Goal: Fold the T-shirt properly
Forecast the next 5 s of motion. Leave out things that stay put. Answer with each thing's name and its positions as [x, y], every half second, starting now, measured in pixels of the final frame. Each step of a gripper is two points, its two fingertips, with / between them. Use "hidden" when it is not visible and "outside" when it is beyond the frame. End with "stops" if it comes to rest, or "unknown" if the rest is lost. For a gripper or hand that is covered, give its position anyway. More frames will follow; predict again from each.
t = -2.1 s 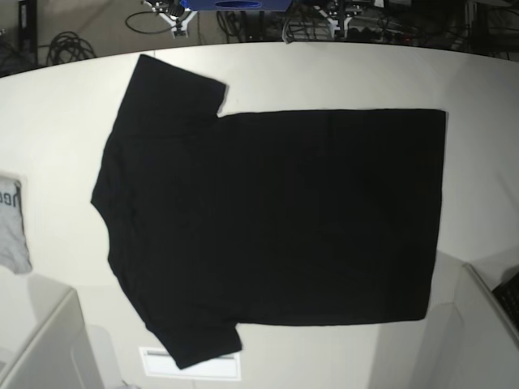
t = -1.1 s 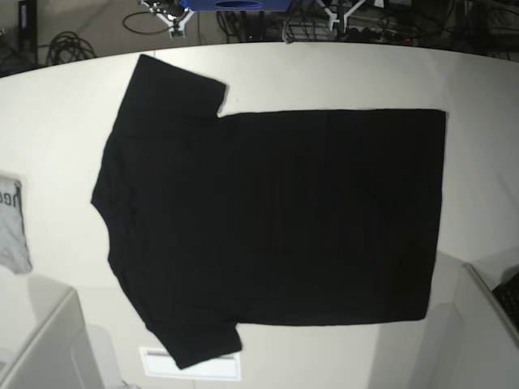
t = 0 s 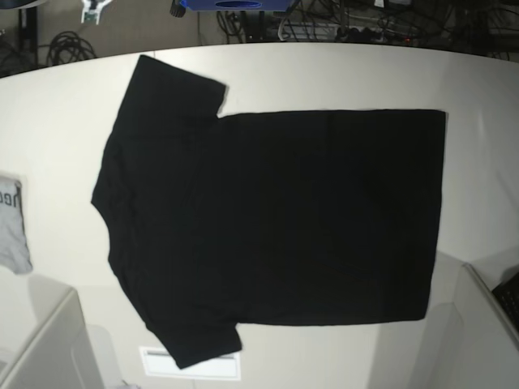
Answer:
black T-shirt: [263, 212] [263, 212] [263, 212] [263, 212] [263, 212] [263, 212] [263, 212] [263, 212] [261, 208] [255, 195] [259, 203]
robot's left gripper: outside [390, 20]/[390, 20] [464, 53]/[464, 53] [477, 65]/[442, 76] [478, 71]/[449, 86] [467, 79]/[440, 93] [464, 96]/[443, 116] [450, 121]/[430, 140] [433, 125]/[424, 133] [432, 98]/[432, 98] [434, 111]/[433, 111]
robot's right gripper: outside [82, 86]/[82, 86] [120, 115]/[104, 107] [117, 107]/[105, 96] [135, 110]/[122, 101] [136, 108]/[136, 108] [137, 108]/[136, 108] [137, 108]/[136, 108] [137, 108]/[136, 108] [123, 93]/[123, 92] [121, 110]/[120, 110]

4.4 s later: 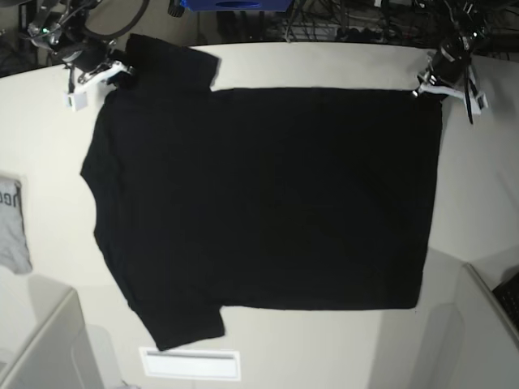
black T-shirt: [254, 193] [258, 201] [262, 210] [267, 218] [266, 224] stops
robot's left gripper: [428, 110]/[428, 110] [436, 102]/[435, 103] [440, 144]/[440, 144] [436, 170]/[436, 171] [437, 190]/[437, 190] [433, 205]/[432, 206] [422, 207]/[421, 207] [450, 206]/[433, 228] [465, 131]/[445, 160] [460, 130]/[441, 159] [448, 150]/[433, 181]
robot's right gripper: [126, 91]/[126, 91] [121, 97]/[121, 96] [115, 157]/[115, 157] [118, 202]/[118, 201] [119, 214]/[119, 214] [131, 227]/[131, 226] [132, 226]/[131, 226] [118, 237]/[110, 228] [96, 162]/[91, 147] [104, 167]/[101, 151] [100, 172]/[98, 157]

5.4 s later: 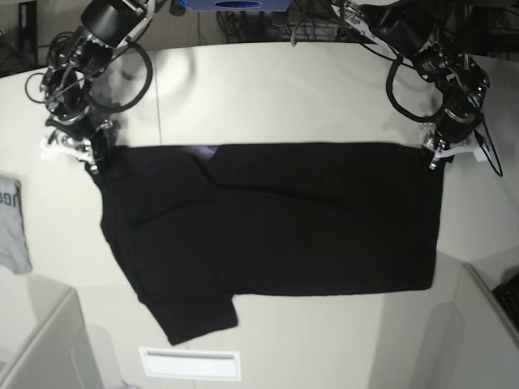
black T-shirt: [265, 224] [270, 187] [272, 152] [271, 150] stops
robot's left gripper: [434, 160]/[430, 169] [445, 124]/[444, 125] [450, 89]/[449, 90] [466, 76]/[450, 91] outside/[499, 119] [501, 117]/[474, 137] [510, 127]/[480, 147] [511, 131]/[481, 151] [517, 160]/[485, 178] [478, 210]/[446, 223] [469, 210]/[438, 225]
robot's right gripper: [99, 167]/[98, 159] [94, 133]/[94, 132] [98, 92]/[98, 91] [91, 94]/[84, 78] [69, 179]/[60, 163] [134, 270]/[117, 255] [167, 272]/[146, 261] [171, 264]/[155, 258] [164, 258]/[163, 258] stops

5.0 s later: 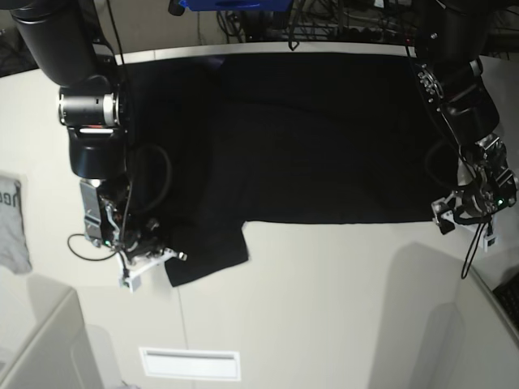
black T-shirt: [270, 148] [270, 148] [270, 148] [268, 145] [270, 135] [273, 121] [275, 110] [276, 107] stops
robot's left gripper: [469, 210]/[438, 225] [459, 220]/[432, 231] [441, 226]/[440, 227] [448, 210]/[446, 210] [455, 180]/[454, 180] [458, 149]/[456, 149] [466, 143]/[465, 143] [468, 132]/[467, 132] [465, 117]/[464, 117] [502, 120]/[461, 119] [450, 113]/[450, 113]
robot's right gripper: [163, 257]/[162, 257] [163, 258]/[163, 257] [163, 258]/[163, 257] [164, 267]/[163, 267] [143, 239]/[142, 239] [116, 194]/[116, 194] [123, 140]/[122, 139] [116, 117]/[115, 117] [115, 107]/[114, 107] [106, 108]/[95, 99] [137, 116]/[137, 116]

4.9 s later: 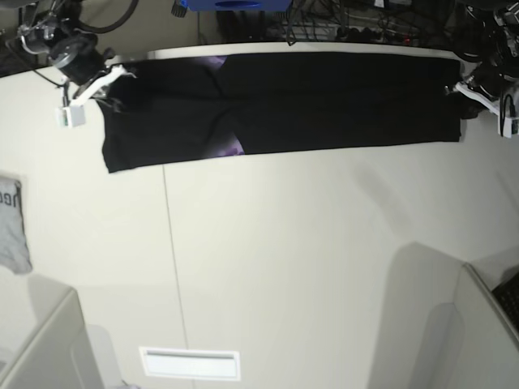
black T-shirt: [275, 105] [274, 106] [261, 137] [256, 147] [256, 145] [260, 144] [266, 142] [264, 144] [254, 146] [244, 147] [234, 148]
robot's left gripper: [464, 120]/[464, 120] [444, 106]/[444, 106] [418, 154]/[418, 154] [438, 159]/[438, 159] [478, 121]/[440, 127] [445, 143]/[415, 147] [405, 156]/[402, 156] [442, 172]/[439, 172] [324, 166]/[320, 165] [279, 167]/[275, 167] [278, 180]/[274, 180]
robot's right gripper: [124, 117]/[124, 117] [146, 119]/[146, 119] [131, 152]/[131, 152] [122, 148]/[122, 148] [127, 157]/[127, 157] stops

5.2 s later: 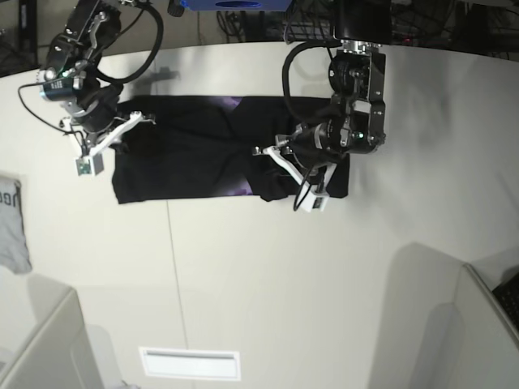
black T-shirt: [232, 148] [228, 148] [229, 148] [229, 148] [229, 148] [229, 148] [229, 148] [226, 152] [224, 160] [234, 166] [251, 165]
robot's left gripper: [267, 175]/[263, 175] [258, 175]/[255, 175] [262, 173]/[240, 171] [207, 159]/[183, 147] [385, 157]/[385, 157] [448, 135]/[448, 135] [405, 138]/[405, 138] [352, 147]/[352, 147] [322, 157]/[322, 157] [309, 162]/[308, 162] [308, 162]/[308, 162]
robot's right gripper: [125, 157]/[125, 157] [125, 157]/[125, 157] [125, 158]/[125, 158] [125, 162]/[124, 162] [105, 170]/[76, 160] [127, 169]/[107, 158] [143, 162]/[126, 153] [139, 148]/[137, 147] [151, 172]/[148, 171] [197, 185]/[194, 185] [238, 182]/[235, 182]

